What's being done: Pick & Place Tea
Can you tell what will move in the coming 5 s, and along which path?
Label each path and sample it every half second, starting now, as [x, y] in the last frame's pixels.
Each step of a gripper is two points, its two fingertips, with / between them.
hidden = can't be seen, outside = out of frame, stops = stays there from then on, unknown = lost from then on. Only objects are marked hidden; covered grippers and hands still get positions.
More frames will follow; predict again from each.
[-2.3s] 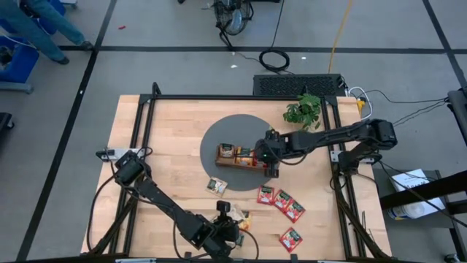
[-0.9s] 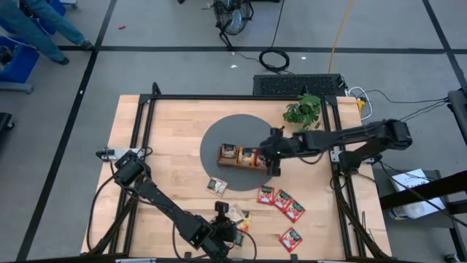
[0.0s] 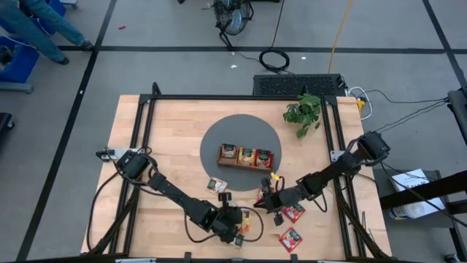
yellow tea packet: [242, 218] [238, 217] [233, 214] [231, 214] [231, 214] [234, 213] [237, 213] [238, 213] [239, 212] [242, 211] [244, 213]
cream tea packet: [231, 210] [226, 204] [222, 198] stops
robot's left gripper: [238, 214]/[238, 215] [230, 205]/[230, 206] [226, 199]/[227, 201] [230, 216]/[230, 217] [225, 216]/[226, 218] [230, 212]/[231, 213] [232, 212]/[232, 213] [232, 211]/[232, 213] [234, 210]/[234, 212] [238, 209]/[238, 211] [240, 211]/[240, 212]
robot's right gripper: [253, 207]/[253, 207] [253, 208]/[253, 208] [254, 212]/[254, 212] [250, 210]/[250, 210] [243, 207]/[242, 203] [244, 209]/[243, 205] [247, 210]/[246, 206] [252, 211]/[251, 206] [248, 210]/[249, 205] stops

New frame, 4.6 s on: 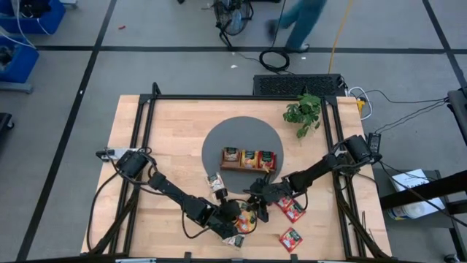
yellow tea packet: [242, 210] [244, 213] [244, 212] [243, 209] [241, 208] [240, 208] [240, 208] [242, 209] [246, 204] [250, 190] [254, 174]
robot's left gripper: [238, 209]/[238, 210] [240, 216]/[240, 217] [238, 224]/[238, 225] [241, 220]/[241, 221] [240, 220]/[240, 221] [241, 226]/[241, 227] [229, 214]/[230, 215] [232, 210]/[232, 211] [232, 210]/[232, 211] [229, 211]/[229, 212] [223, 212]/[223, 213]
robot's right gripper: [247, 210]/[247, 205] [248, 210]/[248, 205] [248, 212]/[248, 207] [248, 214]/[248, 209] [245, 212]/[244, 206] [244, 211]/[244, 206] [244, 211]/[244, 206] [244, 211]/[243, 206] [243, 209]/[242, 206] [242, 208]/[242, 208] [252, 170]/[252, 170]

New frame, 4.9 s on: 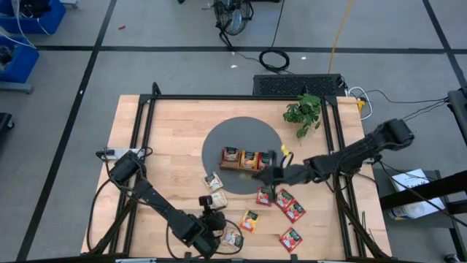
yellow tea packet: [255, 178] [251, 158] stops
robot's left gripper: [223, 212]/[223, 213] [222, 212]/[223, 213] [222, 212]/[222, 213] [222, 212]/[222, 214] [222, 212]/[222, 213] [222, 212]/[223, 213] [223, 212]/[223, 213] [220, 215]/[221, 216] [217, 216]/[217, 217] [212, 232]/[212, 233] [209, 228]/[209, 229]
robot's right gripper: [250, 176]/[250, 176] [249, 158]/[249, 158] [250, 157]/[250, 157] [249, 156]/[249, 156] [252, 158]/[252, 158] [252, 160]/[252, 160] [251, 160]/[251, 159] [247, 160]/[247, 153] [240, 190]/[238, 183] [234, 213]/[232, 207] [236, 217]/[234, 212]

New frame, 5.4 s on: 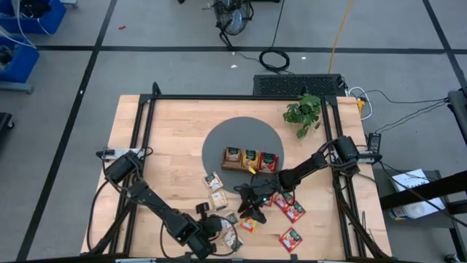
beige tea packet: [228, 221] [230, 222] [230, 219] [231, 216] [232, 213] [233, 213] stops
robot's left gripper: [216, 225]/[217, 226] [219, 224]/[219, 225] [223, 231]/[223, 232] [226, 229]/[226, 230] [229, 225]/[229, 226] [229, 223]/[229, 224] [225, 217]/[226, 218] stops
robot's right gripper: [238, 217]/[237, 213] [244, 221]/[243, 217] [250, 225]/[249, 221] [251, 226]/[249, 222] [245, 219]/[244, 214] [243, 218]/[242, 214] [244, 220]/[243, 215] [243, 215]/[242, 211] [242, 212]/[242, 207] [242, 210]/[242, 205] [242, 214]/[242, 210]

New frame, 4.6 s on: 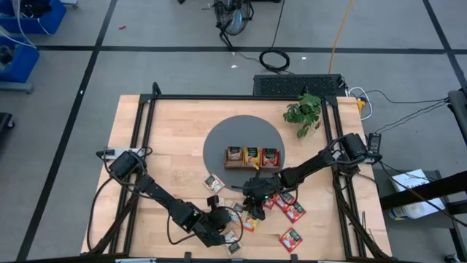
beige tea packet: [236, 213] [236, 214] [236, 214] [231, 203] [224, 180] [226, 170] [229, 161] [230, 155] [230, 156] hidden hidden
robot's left gripper: [226, 218]/[226, 219] [228, 217]/[228, 219] [227, 217]/[227, 218] [219, 223]/[219, 224] stops
robot's right gripper: [242, 210]/[242, 205] [242, 214]/[242, 210] [241, 213]/[241, 213] [241, 208]/[241, 208] [234, 159]/[234, 159] [236, 152]/[236, 152] [241, 147]/[241, 147] [240, 150]/[240, 150] [240, 154]/[240, 154] [234, 155]/[233, 152] [235, 157]/[234, 150]

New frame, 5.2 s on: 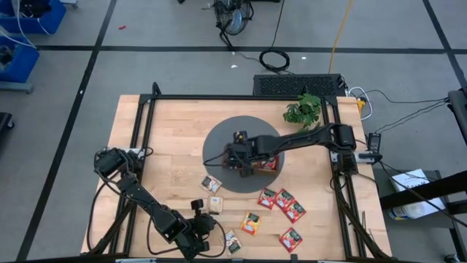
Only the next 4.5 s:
robot's left gripper: [217, 221]/[217, 222] [217, 222]/[217, 223] [217, 221]/[217, 222] [225, 195]/[225, 196] [225, 165]/[225, 166] [227, 161]/[227, 162] [227, 152]/[227, 153] [231, 143]/[231, 144] [233, 139]/[233, 140] [232, 139]/[233, 140]
robot's right gripper: [236, 157]/[235, 150] [234, 151]/[234, 144] [241, 147]/[241, 147] [263, 186]/[263, 186] [274, 193]/[274, 193] stops

